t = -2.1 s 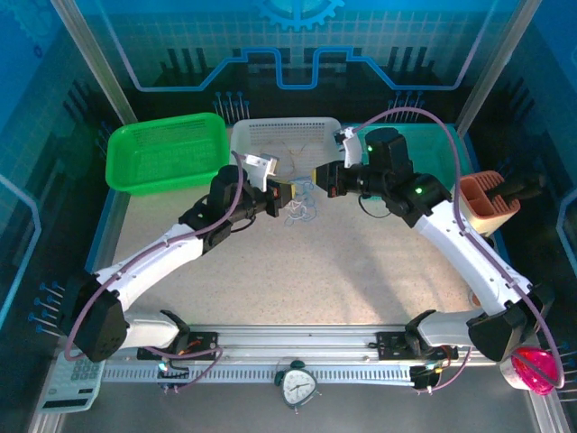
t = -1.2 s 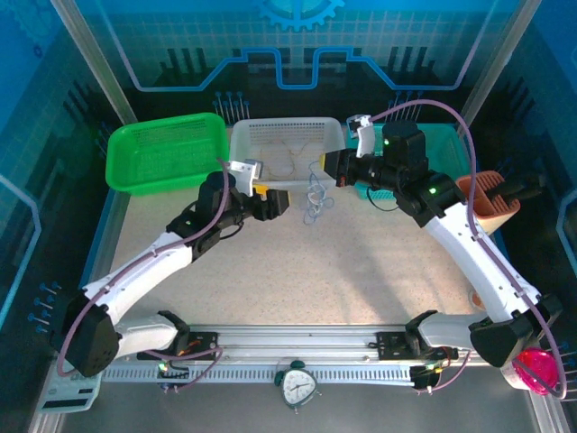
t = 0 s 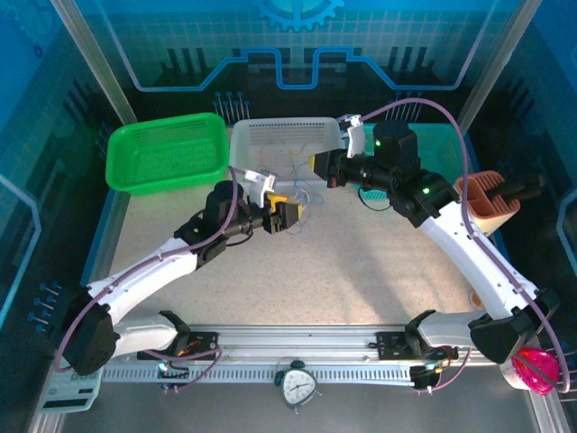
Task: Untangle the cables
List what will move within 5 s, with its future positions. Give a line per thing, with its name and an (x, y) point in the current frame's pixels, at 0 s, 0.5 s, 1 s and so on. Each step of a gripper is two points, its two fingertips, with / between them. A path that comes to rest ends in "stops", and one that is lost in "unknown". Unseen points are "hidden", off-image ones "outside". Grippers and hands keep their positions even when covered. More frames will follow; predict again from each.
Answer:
blue cable: (305, 188) (297, 188) (289, 188) (299, 178) (314, 166) (322, 158) (319, 165) (315, 172) (311, 183) (302, 197) (277, 204)
blue cable: (300, 216) (296, 216) (292, 215) (290, 224) (283, 236) (286, 234) (286, 236) stops
white cable: (302, 205) (298, 205) (294, 204) (290, 209) (285, 222) (287, 220) (288, 225) (288, 231) stops
robot's left gripper: (288, 201)/(301, 207) (284, 200)/(298, 207) (287, 199)/(288, 199) (281, 208)/(281, 208) (275, 218)/(275, 218) (279, 215)/(279, 216) (272, 220)/(283, 222) (265, 207)/(285, 212) (277, 174)/(297, 188) (283, 169)/(299, 182) (289, 173)/(290, 173)
robot's right gripper: (310, 160)/(310, 160) (303, 161)/(303, 161) (300, 163)/(300, 163) (329, 138)/(330, 138) (373, 103)/(374, 103) (384, 82)/(385, 82) (378, 89)/(379, 89) (356, 101)/(357, 101) (321, 119)/(321, 119) (297, 138)/(298, 138) (292, 146)/(292, 146)

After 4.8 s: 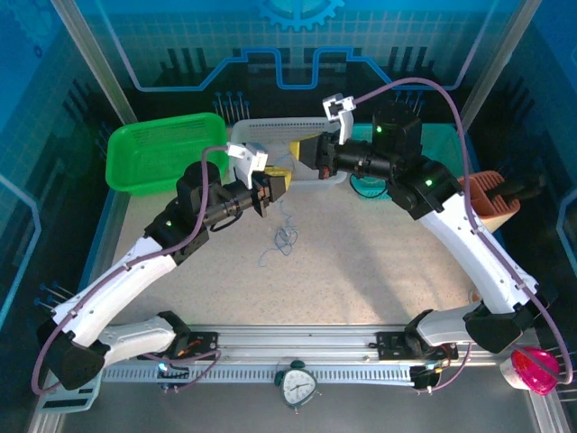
blue cable: (280, 207) (270, 196) (236, 150) (191, 120) (177, 132) (183, 148) (177, 153) stops
robot's left gripper: (289, 173)/(290, 173) (280, 165)/(281, 165) (232, 108)/(232, 108) (189, 74)/(190, 74) (159, 75)/(160, 75) (167, 115)/(171, 115) (153, 149)/(175, 140) (159, 128)/(182, 110) (215, 192)/(240, 182) (221, 210)/(246, 201) (224, 211)/(250, 204)
robot's right gripper: (291, 146)/(292, 146) (291, 147)/(303, 141) (310, 172)/(327, 165) (314, 197)/(331, 192) (312, 202)/(330, 196) (316, 206)/(335, 201) (316, 210)/(335, 205) (307, 222)/(327, 219) (296, 236)/(311, 236) (288, 236)/(297, 237) (292, 233)/(293, 233)

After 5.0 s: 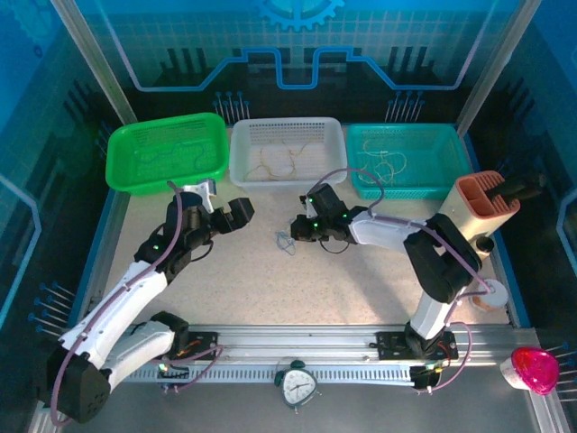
blue cable: (287, 240) (298, 224) (301, 216) (305, 208) stops
white cable: (289, 235) (299, 221) (303, 214) (306, 208) (308, 205) (308, 207) (307, 212) (306, 212) (306, 216) (305, 218) (301, 223)
robot's left gripper: (224, 212)/(250, 204) (231, 210)/(256, 203) (255, 199)/(272, 197) (279, 202)/(289, 195) (291, 208)/(300, 201) (293, 205)/(300, 199) (293, 204)/(299, 199) (295, 202)/(300, 198) (297, 199)/(297, 199) stops
robot's right gripper: (292, 234)/(293, 234) (302, 211)/(302, 211) (313, 193)/(313, 192) (315, 190)/(315, 190) (314, 189)/(314, 189) (312, 195)/(313, 195) (312, 194)/(313, 194) (311, 197)/(311, 197) (311, 199)/(311, 199) (316, 204)/(316, 203) (317, 216)/(325, 216)

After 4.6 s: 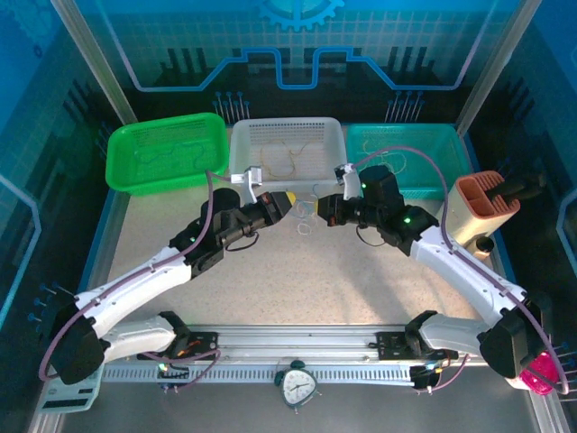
blue cable: (304, 205) (304, 205) (304, 206) (302, 203) (298, 195) (296, 183) (298, 171) (300, 167) (263, 126) (225, 112) (201, 133)
white cable: (305, 218) (300, 224) (296, 229) (291, 232) (288, 231) (286, 229) (287, 230) (285, 229) (300, 225) (316, 223) (324, 222)
robot's left gripper: (293, 196)/(293, 196) (296, 196)/(296, 196) (296, 187)/(296, 187) (290, 182)/(290, 182) (288, 182)/(288, 182) (289, 159)/(289, 159) (289, 151)/(289, 151) (289, 147)/(289, 147) (262, 116)/(262, 116) (198, 75)/(198, 75) (171, 104)/(171, 103)
robot's right gripper: (316, 205)/(317, 205) (319, 218)/(327, 218) (324, 210)/(340, 210) (319, 207)/(335, 203) (310, 196)/(327, 191) (306, 217)/(325, 210) (295, 224)/(313, 216) (283, 214)/(293, 210) (303, 207)/(304, 207) (319, 207)/(320, 207) (330, 202)/(330, 202)

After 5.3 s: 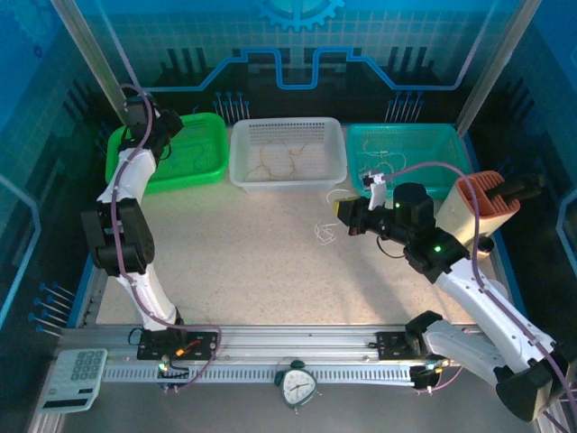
blue cable: (187, 146) (186, 150) (185, 155) stops
white cable: (329, 222) (330, 201) (332, 179) (345, 157) (371, 137) (382, 147) (386, 161) stops
robot's left gripper: (171, 121)/(174, 119) (168, 119)/(186, 104) (226, 137)/(242, 126) (248, 195)/(268, 191) (250, 189)/(272, 185) (251, 188)/(273, 184) (241, 185)/(265, 183) (189, 154)/(223, 149) (168, 195)/(201, 190) (185, 210)/(215, 208) (188, 202)/(218, 201)
robot's right gripper: (335, 203)/(336, 203) (337, 184)/(338, 184) (333, 162)/(334, 162) (355, 134)/(355, 134) (389, 112)/(390, 112) (394, 123)/(394, 123) (384, 139)/(407, 150) (390, 145)/(422, 154) (392, 186)/(425, 189) (374, 215)/(404, 212) (373, 199)/(404, 195)

